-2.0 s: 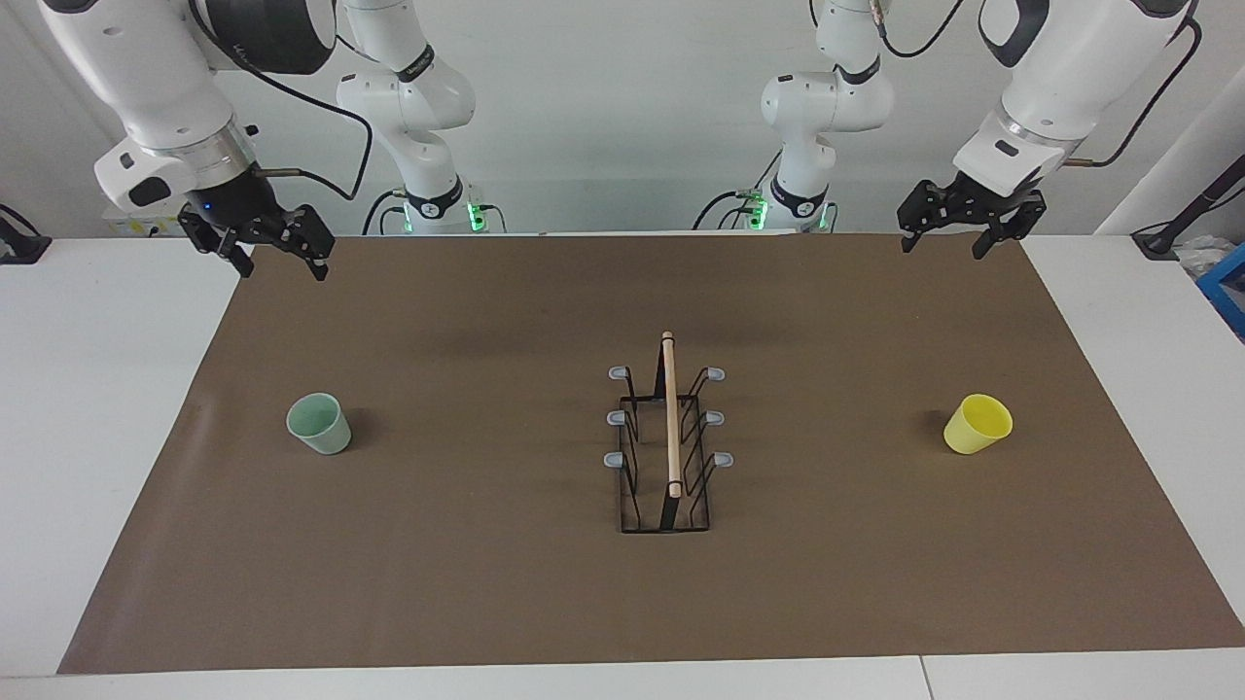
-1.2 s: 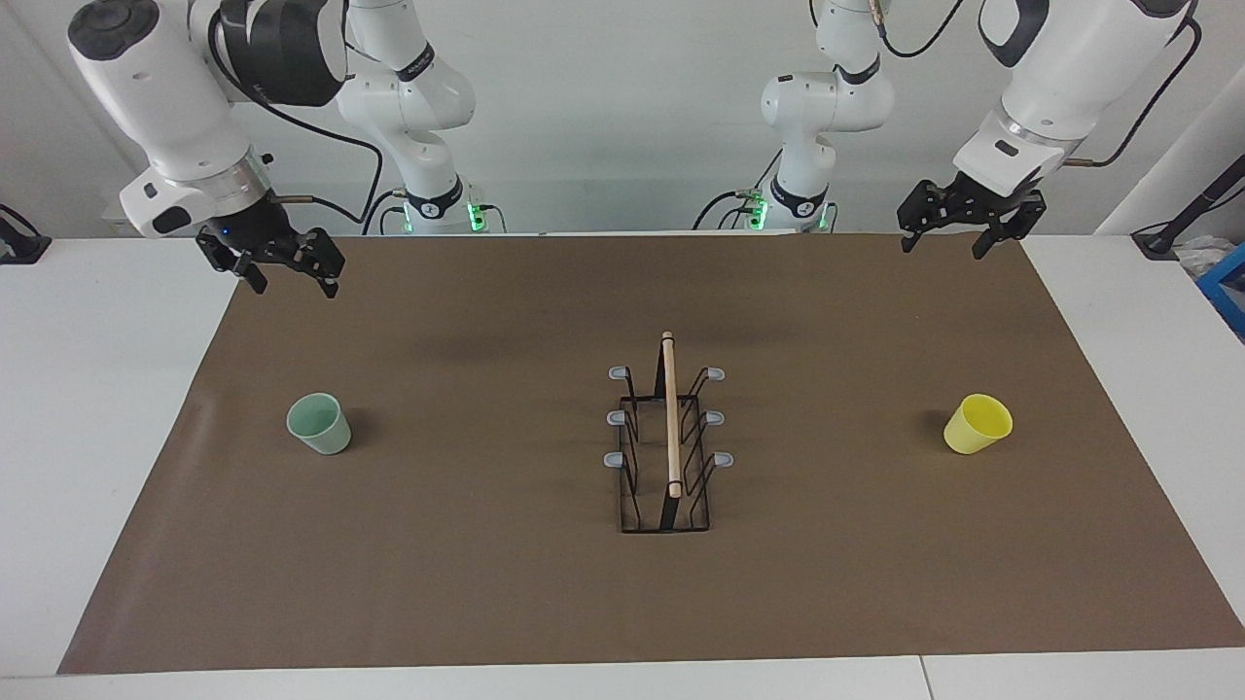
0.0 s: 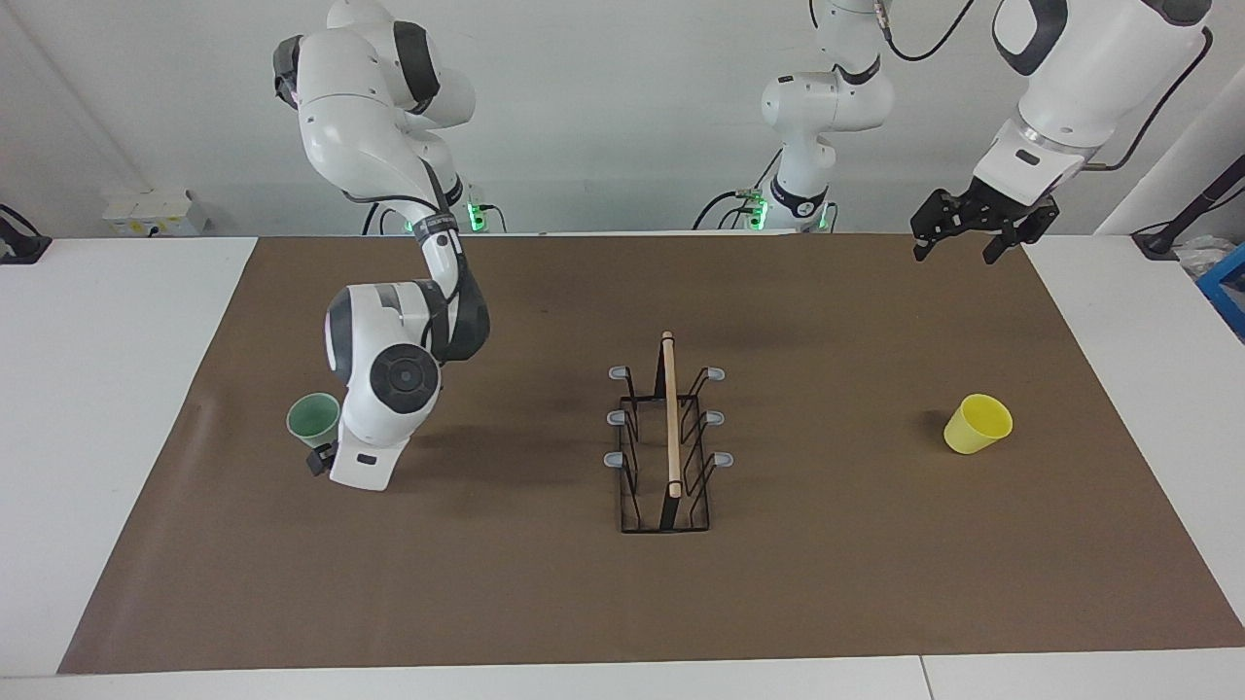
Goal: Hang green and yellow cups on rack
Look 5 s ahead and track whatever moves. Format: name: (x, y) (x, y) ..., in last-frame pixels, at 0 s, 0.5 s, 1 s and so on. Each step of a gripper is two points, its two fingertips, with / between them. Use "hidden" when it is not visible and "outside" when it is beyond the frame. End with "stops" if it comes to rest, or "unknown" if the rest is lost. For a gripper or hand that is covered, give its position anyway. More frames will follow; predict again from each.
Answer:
green cup: (319, 422) (319, 422) (319, 422) (319, 422) (316, 423) (320, 418) (352, 406) (402, 396) (449, 361) (464, 347) (488, 326)
yellow cup: (977, 424) (977, 424) (977, 424) (977, 424) (977, 424) (977, 424) (977, 424) (975, 424) (972, 424) (958, 423) (950, 422)
robot's left gripper: (923, 256)/(988, 258) (970, 330)/(1030, 326) (1015, 386)/(1058, 367) (1041, 444)/(1052, 403) (1076, 450)/(1052, 404) (1019, 443)/(994, 397) (1008, 447)/(981, 402) (993, 456)/(960, 412) (980, 457)/(947, 414) (961, 458)/(934, 417) (967, 451)/(946, 421)
robot's right gripper: (324, 462)/(381, 435) (318, 455)/(349, 409) (316, 451)/(339, 404) (303, 454)/(324, 407) (304, 450)/(318, 416) (302, 455)/(324, 423) (341, 430)/(373, 400) (405, 402)/(441, 370) (451, 377)/(486, 338) (457, 378)/(493, 336) (489, 350)/(525, 308)

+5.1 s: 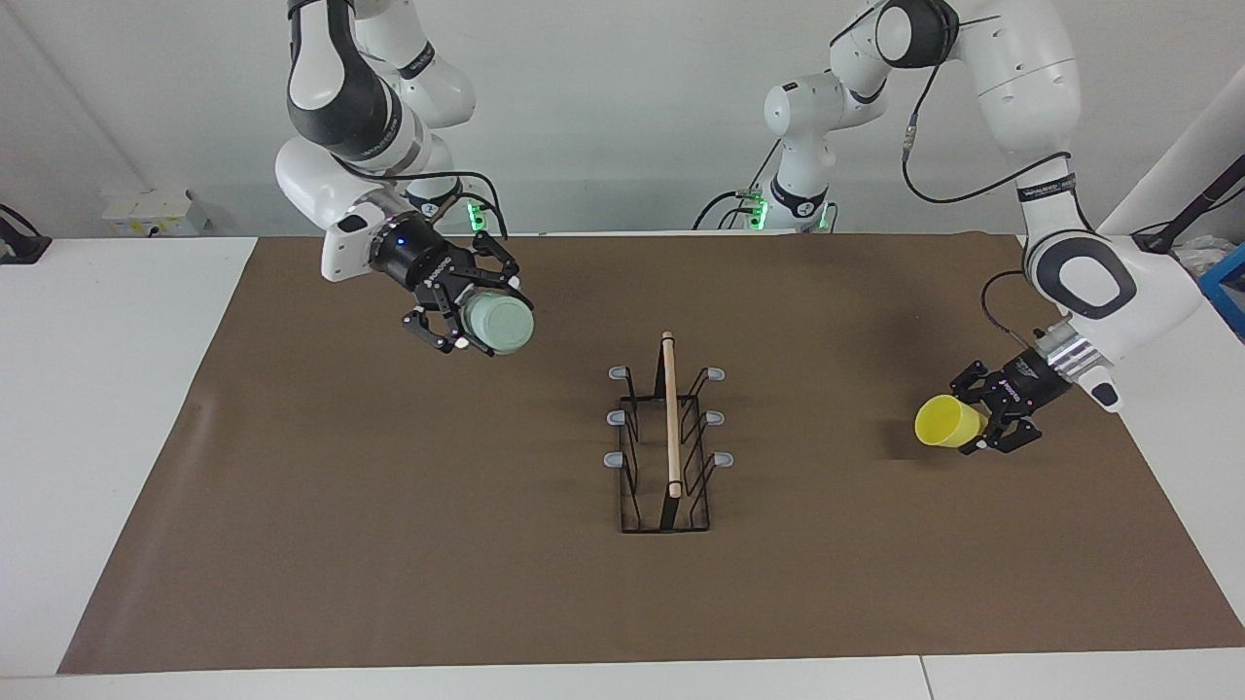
green cup: (496, 319) (569, 335) (609, 346) (624, 350) (624, 357) (619, 364) (620, 377) (622, 391) stops
yellow cup: (949, 422) (930, 388) (868, 364) (811, 361) (769, 368) (740, 363) (719, 365) (709, 386) stops
robot's left gripper: (976, 446)/(954, 416) (947, 419)/(937, 390) (869, 392)/(882, 364) (803, 384)/(832, 362) (760, 396)/(797, 379) (722, 381)/(758, 365) (713, 378)/(748, 363) (701, 375)/(751, 355) (727, 381)/(776, 358) (806, 385)/(861, 365) (880, 354)/(942, 343)
robot's right gripper: (505, 348)/(541, 306) (566, 360)/(600, 323) (602, 368)/(632, 333) (628, 369)/(652, 331) (623, 377)/(646, 340) (618, 383)/(642, 347) (618, 392)/(641, 357) (600, 395)/(635, 348) (496, 399)/(546, 362) (385, 420)/(433, 385) (295, 426)/(336, 387)

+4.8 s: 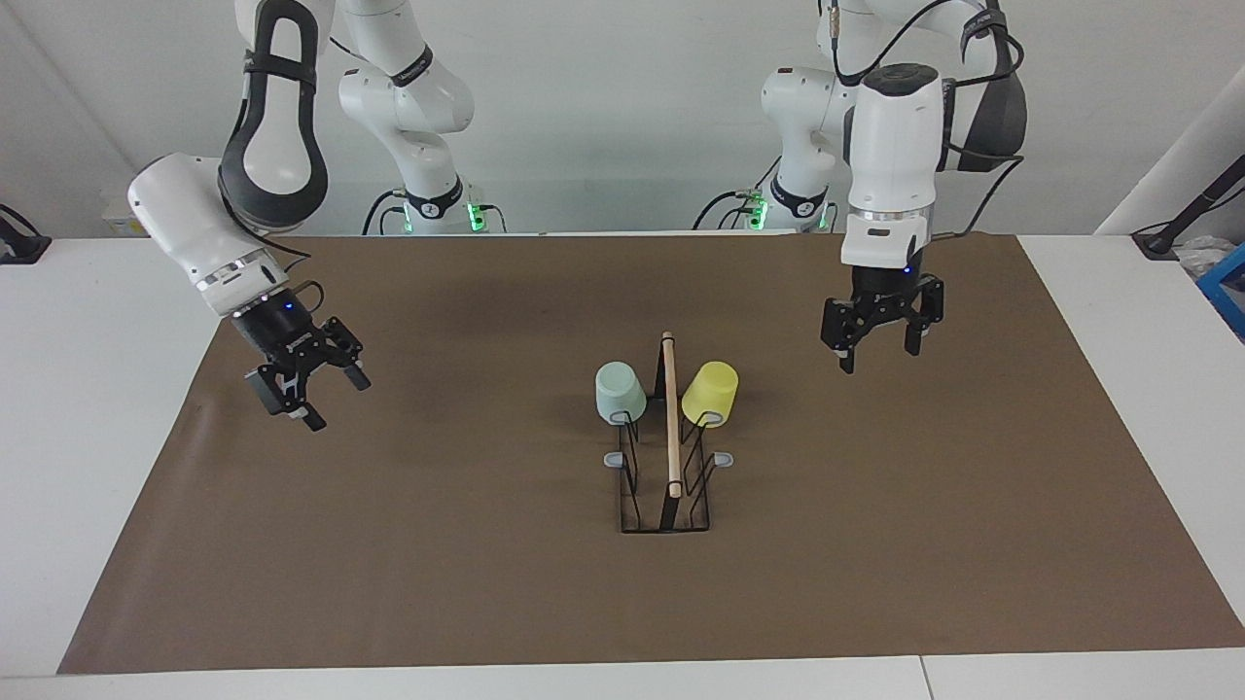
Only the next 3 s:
robot's left gripper: (850, 370)/(910, 353) (920, 327)/(984, 323) (941, 291)/(1009, 297) (900, 279)/(967, 289) (910, 276)/(978, 285) (914, 261)/(982, 270) (909, 259)/(976, 269)
robot's right gripper: (326, 424)/(368, 388) (277, 428)/(322, 387) (323, 419)/(378, 382) (328, 388)/(395, 373) (267, 307)/(338, 308) (257, 264)/(327, 267) (263, 254)/(332, 256)

